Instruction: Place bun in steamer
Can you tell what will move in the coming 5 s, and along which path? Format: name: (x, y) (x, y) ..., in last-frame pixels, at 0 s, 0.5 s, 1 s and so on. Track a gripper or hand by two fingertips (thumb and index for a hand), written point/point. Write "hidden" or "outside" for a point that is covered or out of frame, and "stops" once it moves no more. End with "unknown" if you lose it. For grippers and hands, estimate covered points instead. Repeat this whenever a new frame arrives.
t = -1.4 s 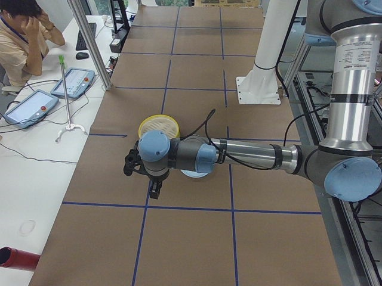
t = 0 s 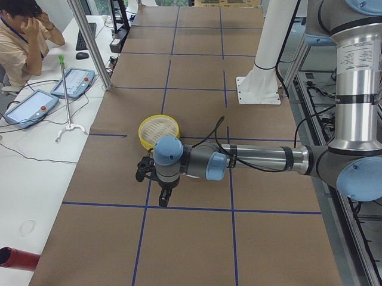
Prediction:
small white bun: hidden hidden (195, 161) (195, 161) (195, 161) (195, 161) (195, 161) (195, 161) (190, 156) (179, 145) (168, 133)
black robot gripper: (162, 207)/(164, 203) (167, 184)/(169, 180) (171, 163)/(174, 158) (182, 162)/(185, 156) (189, 161)/(193, 156) (189, 163)/(194, 157) (190, 165)/(195, 159) (188, 166)/(196, 159) (185, 160)/(191, 154) (175, 149)/(180, 144) (165, 138)/(169, 133)
human hand (person's right) on the left: (23, 23)/(29, 17) (23, 23)/(30, 17) (23, 23)/(30, 17) (23, 23)/(30, 18) (23, 23)/(30, 18) (23, 24)/(29, 18) (23, 24)/(29, 18) (20, 23)/(27, 17) (20, 23)/(27, 17) (19, 21)/(24, 16) (17, 20)/(21, 14)

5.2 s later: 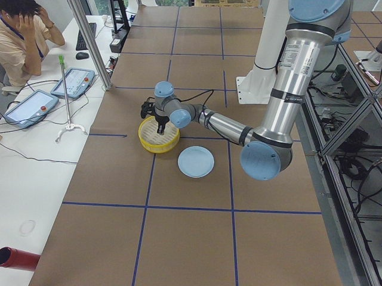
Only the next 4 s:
black robot gripper: (161, 133)/(164, 128) (161, 134)/(164, 128) (161, 134)/(164, 129) (159, 144)/(162, 138) (153, 163)/(156, 157) (147, 182)/(150, 177) (152, 200)/(155, 195) (164, 218)/(165, 212) (163, 219)/(165, 214)
human hand (person's right) on the left: (16, 19)/(20, 14) (38, 30)/(43, 24) (60, 40)/(66, 35) (74, 47)/(80, 43) (78, 49)/(84, 48) (82, 51)/(88, 52) stops
human hand (person's left, with wristband) on the right: (36, 13)/(36, 6) (36, 28)/(36, 25) (35, 42)/(37, 45) (37, 50)/(38, 56) (40, 50)/(39, 56) (43, 51)/(40, 56) stops

